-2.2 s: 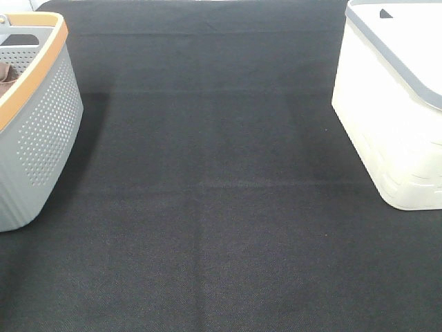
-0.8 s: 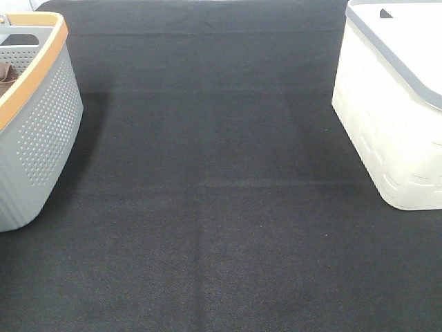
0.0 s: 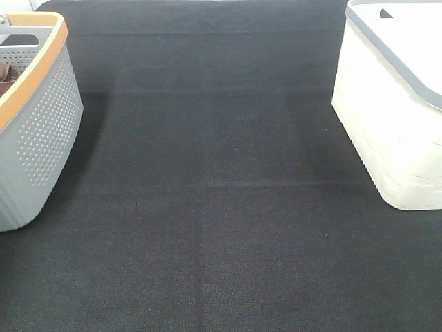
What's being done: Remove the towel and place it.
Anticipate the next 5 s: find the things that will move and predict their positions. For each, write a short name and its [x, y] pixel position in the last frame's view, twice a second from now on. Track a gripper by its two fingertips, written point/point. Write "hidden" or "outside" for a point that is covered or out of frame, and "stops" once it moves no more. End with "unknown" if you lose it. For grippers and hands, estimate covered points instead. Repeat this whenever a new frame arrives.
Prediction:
brown towel: [4, 82] [4, 82] [4, 79] [7, 69] [7, 61] [15, 39] [33, 21] [142, 40] [182, 37] [226, 46] [233, 47]
right gripper: outside outside outside outside outside outside outside outside [294, 45]/[325, 24] [242, 37]/[274, 21] [249, 45]/[279, 23]

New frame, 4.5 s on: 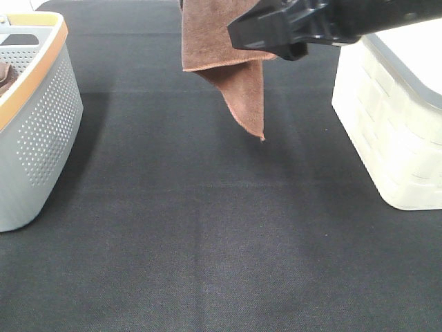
brown towel: [229, 47] [233, 47] [238, 46] [237, 46] [224, 46] [225, 47] [219, 47] [216, 48] [221, 60] [214, 71] [206, 66]
right gripper: [238, 36]/[271, 21] [250, 45]/[279, 23] [262, 55]/[288, 26] [268, 56]/[291, 24] [259, 40]/[279, 18] [250, 34]/[270, 19] [235, 42]/[257, 17] [232, 47]/[251, 26] [245, 50]/[255, 40] outside outside

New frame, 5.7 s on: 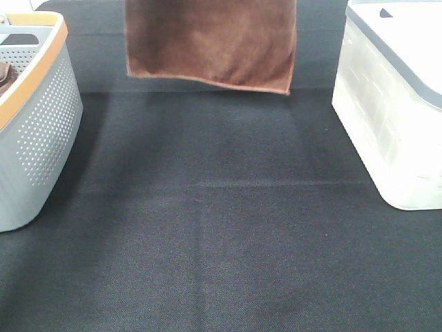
brown towel: [213, 40] [224, 58] [222, 81] [218, 103] [217, 115] [212, 150] [202, 173] [196, 187] stops
left gripper: outside [147, 34]/[152, 33] [137, 66]/[143, 65] [127, 100]/[133, 99] [124, 122]/[130, 121] [110, 178]/[116, 177] [83, 195]/[101, 199] [61, 162]/[113, 177] [37, 97]/[99, 113] outside outside
right gripper: outside [296, 24]/[301, 25] [294, 60]/[299, 61] [292, 99]/[297, 101] [296, 129]/[302, 130] [298, 181]/[304, 182] [313, 194]/[330, 194] [319, 160]/[363, 160] [337, 102]/[387, 101] outside outside

